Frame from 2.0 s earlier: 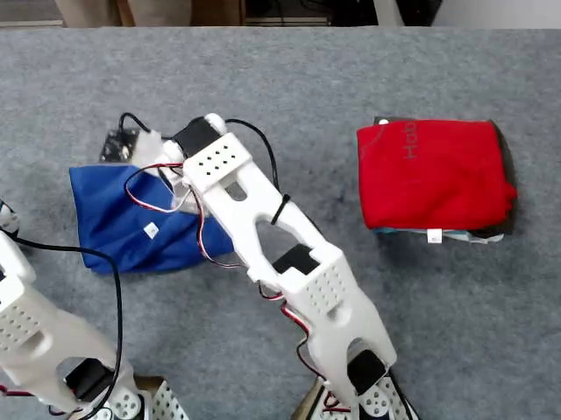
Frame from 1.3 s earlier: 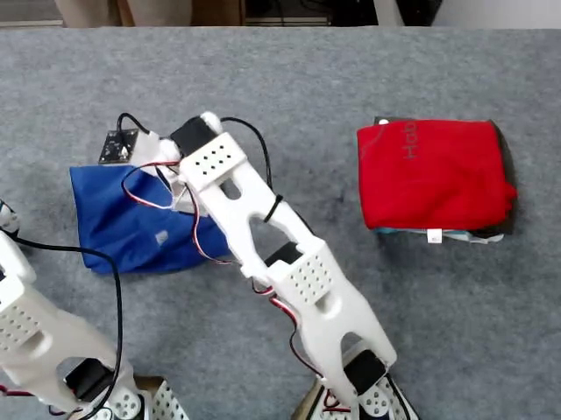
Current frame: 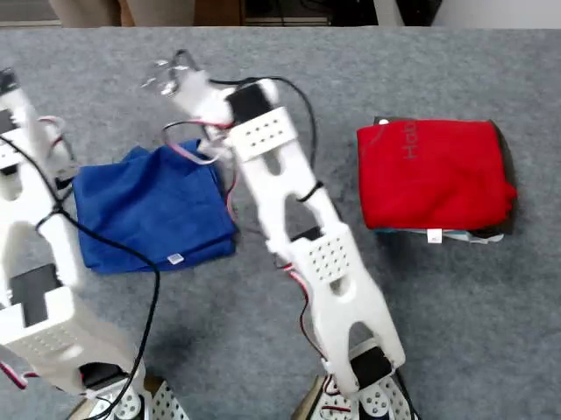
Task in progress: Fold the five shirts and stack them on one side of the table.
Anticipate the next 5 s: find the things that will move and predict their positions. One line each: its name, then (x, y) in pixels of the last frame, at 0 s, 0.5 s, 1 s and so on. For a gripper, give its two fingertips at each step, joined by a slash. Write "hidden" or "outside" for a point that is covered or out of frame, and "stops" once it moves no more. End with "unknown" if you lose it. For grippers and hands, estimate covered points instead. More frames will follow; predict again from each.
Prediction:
left gripper: (74, 179)/(58, 194) (82, 176)/(75, 182) (65, 180)/(59, 185) (65, 180)/(58, 187) (66, 180)/(57, 190) (44, 176)/(33, 186) (41, 208)/(31, 217) (63, 262)/(54, 267) (66, 272)/(57, 277) stops
right gripper: (234, 175)/(248, 166) (257, 183)/(270, 174) (225, 163)/(240, 154) (213, 157)/(224, 150) (200, 152)/(208, 145) (210, 152)/(221, 144) (237, 178)/(250, 171) (245, 244)/(261, 242) (198, 221)/(224, 223) (183, 205)/(201, 208) (201, 191)/(209, 193)

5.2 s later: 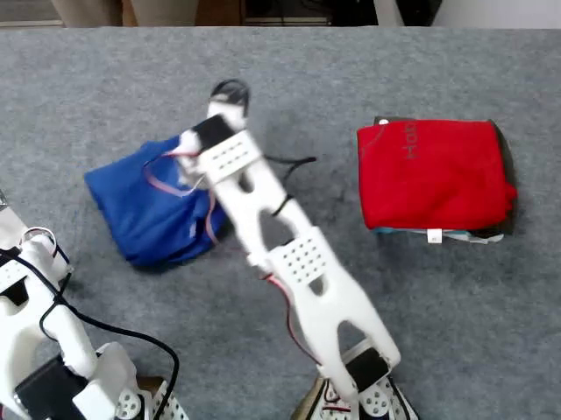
blue folded shirt: (164, 197) (274, 136) (379, 137) (433, 167) (440, 178) stops
left gripper: (67, 276)/(58, 281) (67, 276)/(58, 281) (67, 276)/(58, 281) (67, 276)/(58, 281) (87, 274)/(79, 279) (121, 281)/(112, 284) (126, 285)/(116, 288) (134, 299)/(125, 302) (138, 306)/(129, 308) stops
right gripper: (210, 184)/(218, 186) (297, 132)/(305, 134) (415, 133)/(423, 135) (485, 160)/(491, 164) (501, 180)/(508, 188) (485, 241)/(494, 248) (419, 285)/(429, 286) (392, 302)/(402, 301) (388, 305)/(397, 304) stops

